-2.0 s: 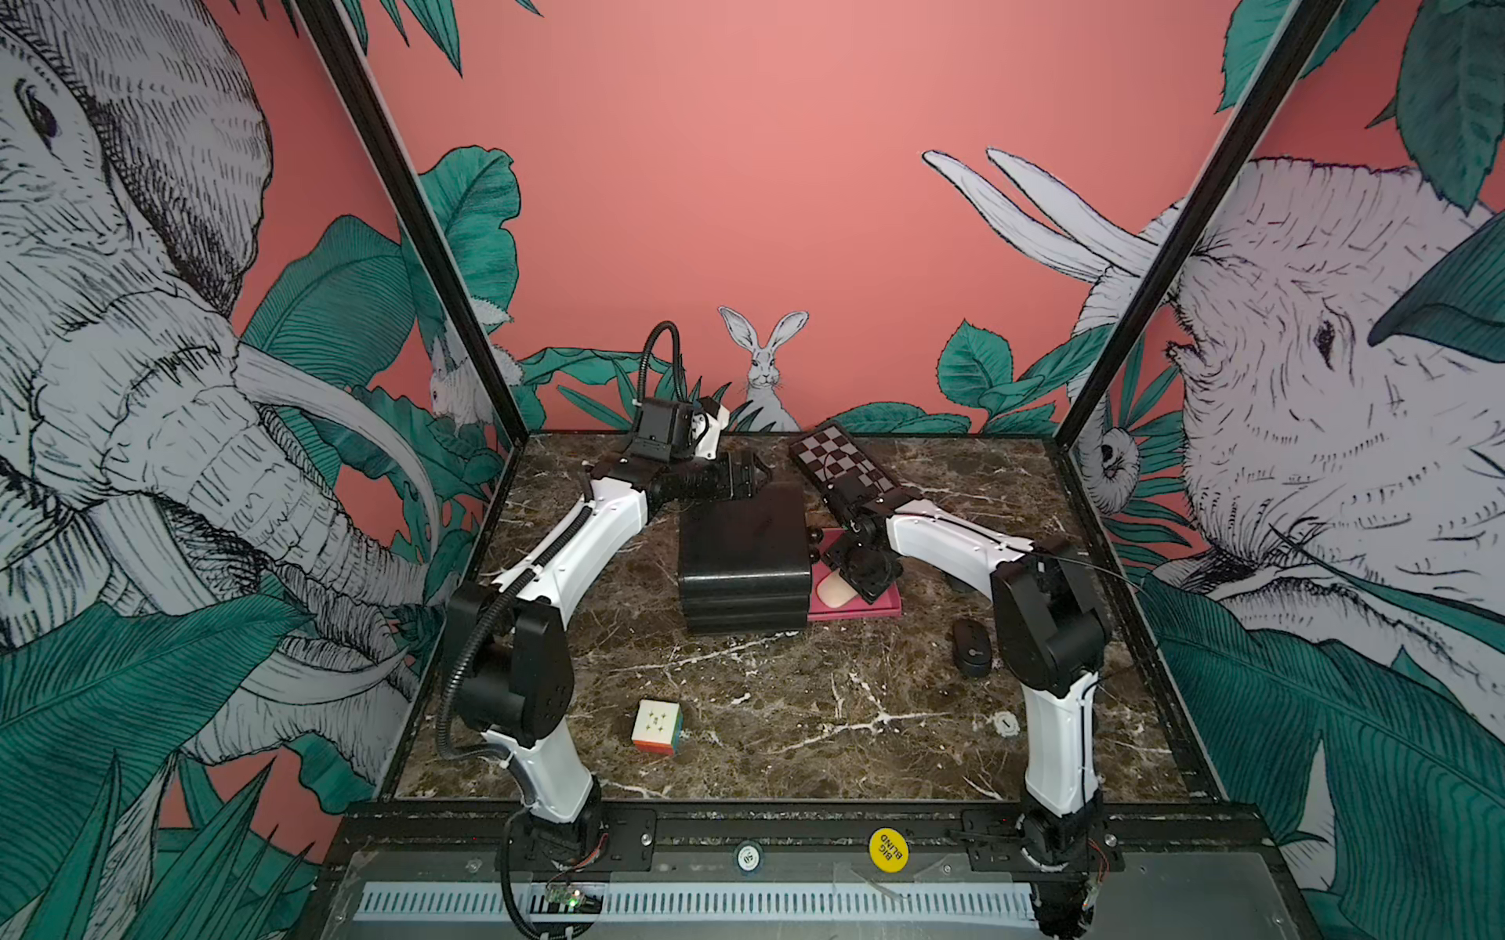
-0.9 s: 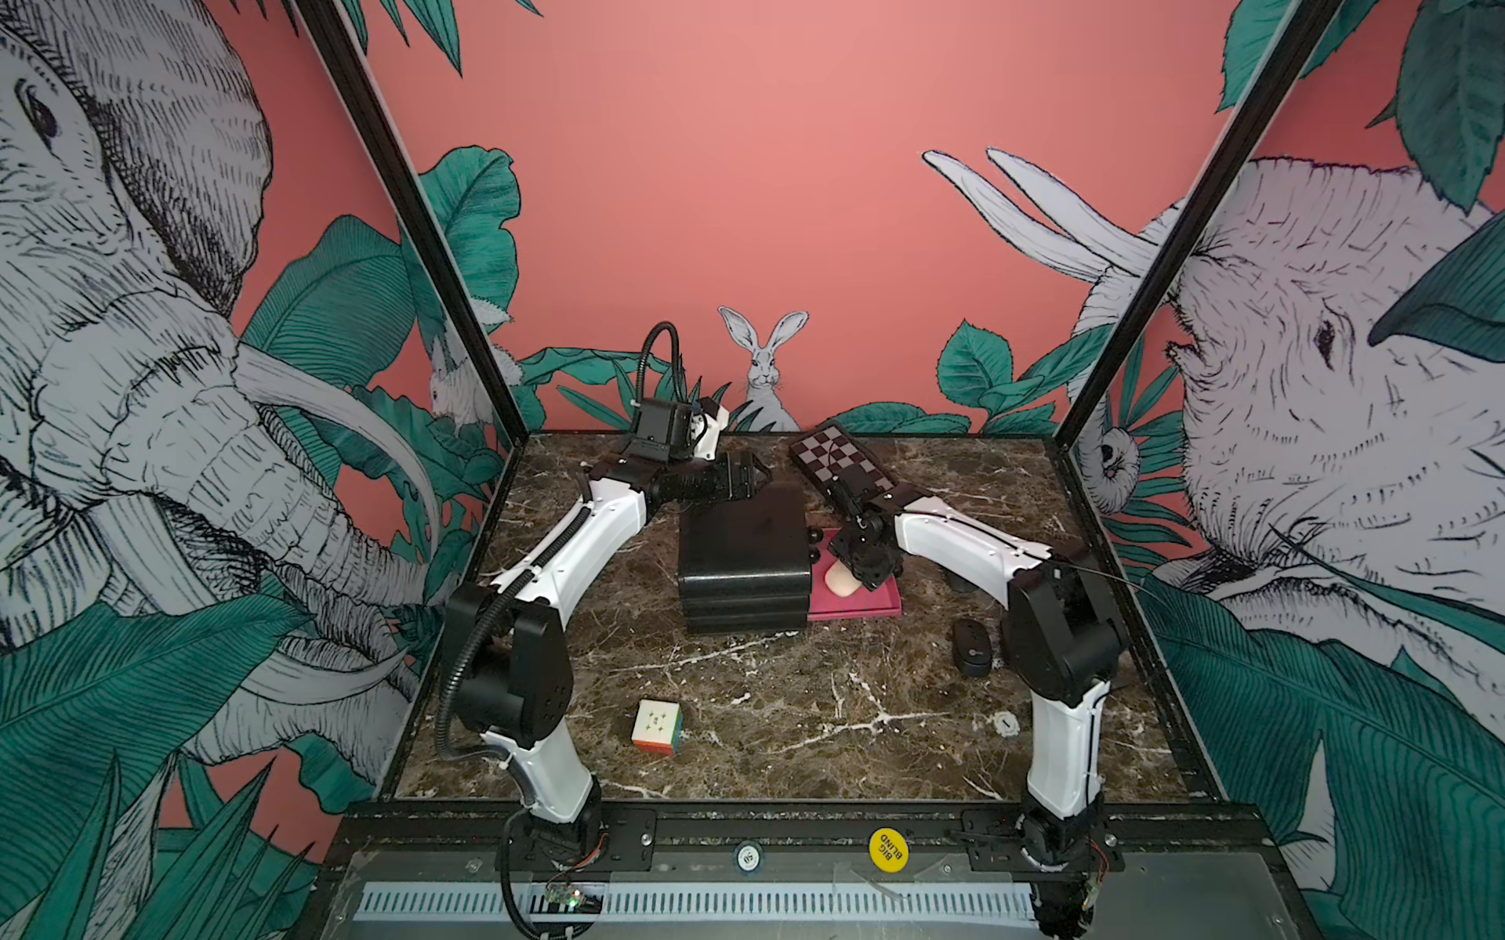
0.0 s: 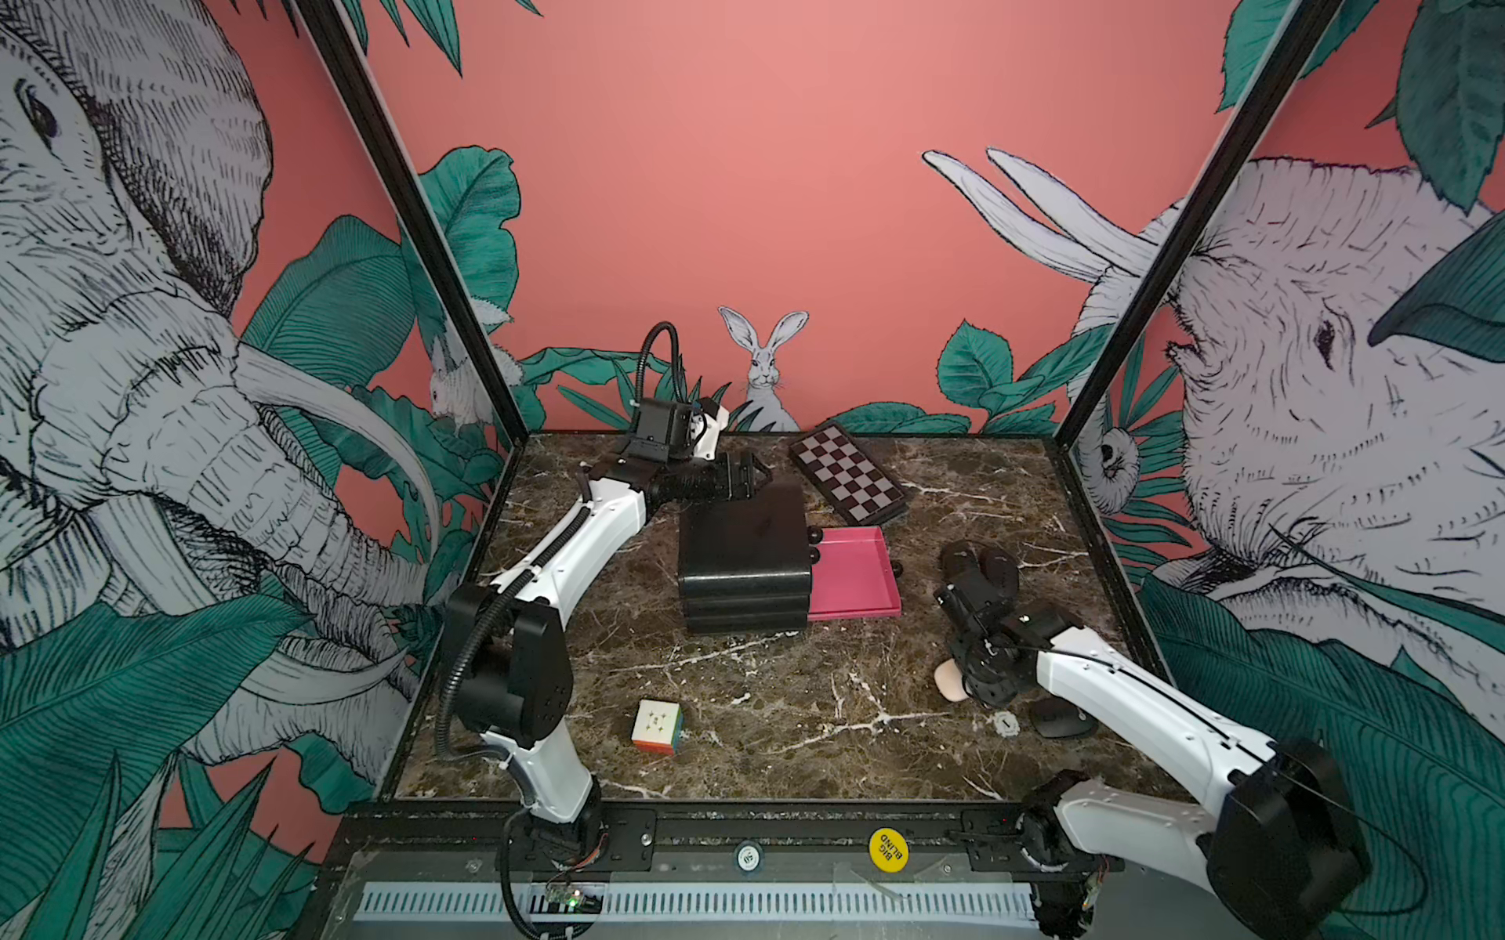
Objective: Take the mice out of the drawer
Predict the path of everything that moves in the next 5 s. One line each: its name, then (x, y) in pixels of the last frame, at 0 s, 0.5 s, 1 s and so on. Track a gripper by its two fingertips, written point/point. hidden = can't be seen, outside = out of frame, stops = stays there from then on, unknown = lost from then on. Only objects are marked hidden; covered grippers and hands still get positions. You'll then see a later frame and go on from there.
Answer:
pale pink computer mouse: (969, 674) (978, 703) stops
pink drawer: (851, 573) (851, 573) (851, 573) (851, 573) (851, 573) (851, 573) (851, 573) (851, 573) (844, 577) (823, 578) (791, 578)
left gripper: (767, 484)/(767, 468) (767, 484)/(767, 468) (767, 484)/(767, 468) (767, 484)/(767, 468) (765, 484)/(765, 466) (738, 495)/(738, 475) (693, 513)/(693, 492) (684, 530)/(684, 511) stops
right gripper: (955, 656)/(983, 698) (964, 685)/(992, 727) (962, 689)/(990, 731) (960, 687)/(991, 739) (957, 644)/(991, 692) (938, 590)/(969, 624) (911, 547)/(934, 568) (901, 553)/(920, 568) (893, 562)/(908, 576) (873, 564)/(887, 578) (841, 564)/(852, 578)

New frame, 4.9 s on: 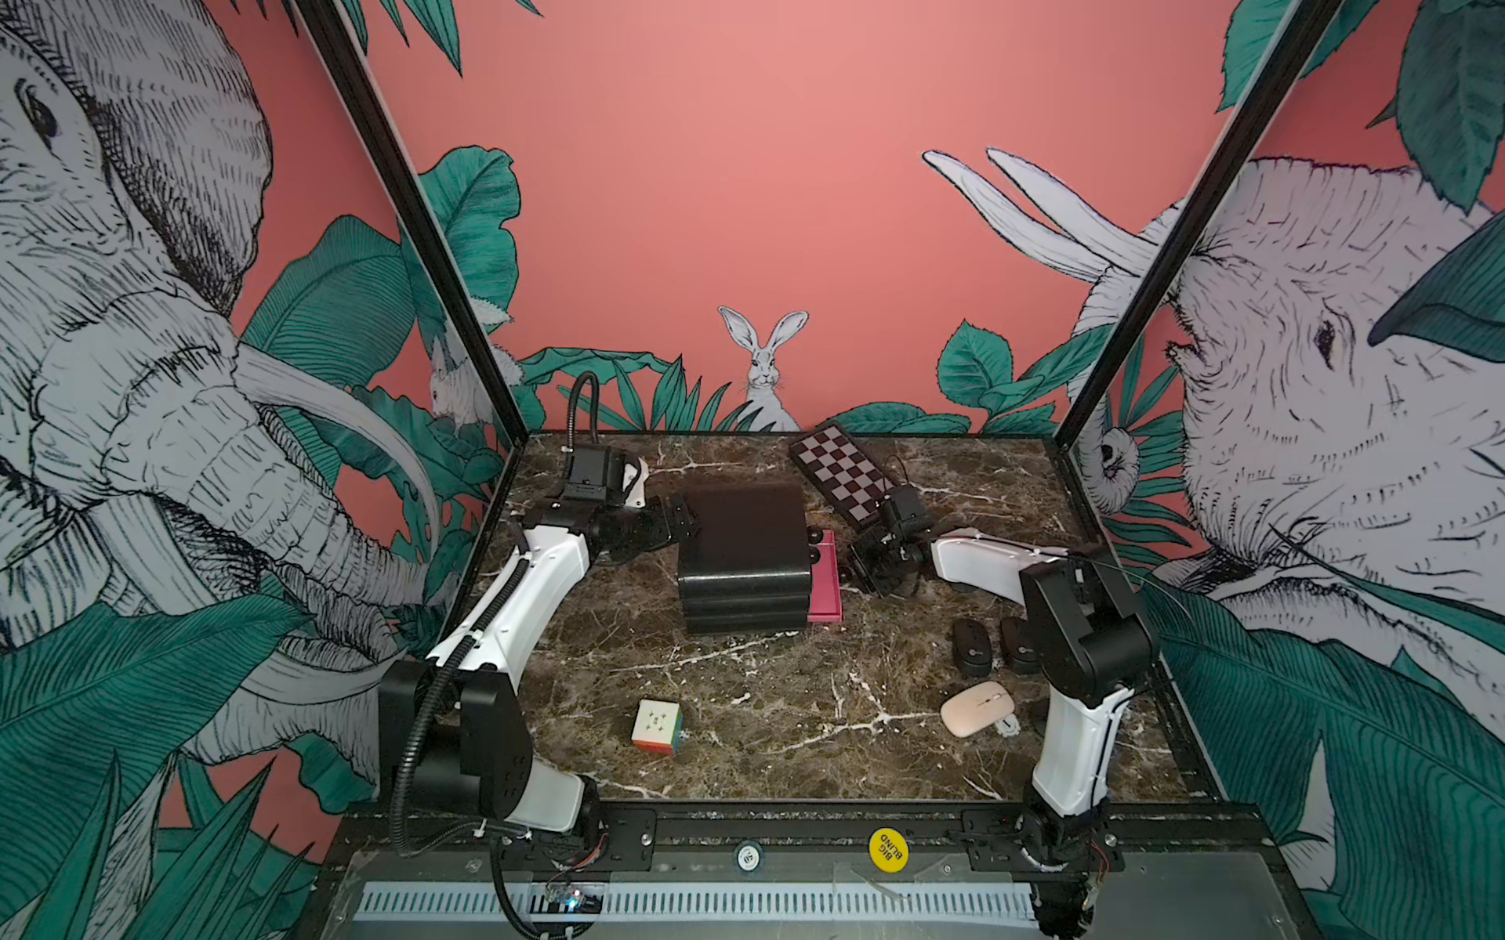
pink drawer: (795, 578) (769, 578) (762, 580) (760, 580) (754, 580) stops
left gripper: (689, 531)/(687, 512) (689, 531)/(687, 512) (691, 531)/(688, 512) (691, 531)/(689, 512) (692, 531)/(690, 512) (694, 531)/(691, 512) (693, 525)/(690, 504) (672, 518)/(668, 488) (635, 544)/(631, 510) (609, 593)/(606, 567) (636, 601)/(636, 575)
right gripper: (844, 564)/(856, 578) (818, 562)/(830, 576) (811, 563)/(823, 579) (834, 577)/(846, 604) (829, 579)/(844, 613) (814, 578)/(832, 616) (836, 568)/(860, 606) (905, 522)/(932, 549) (963, 514)/(985, 537) (991, 578)/(1003, 613) (970, 576)/(980, 608)

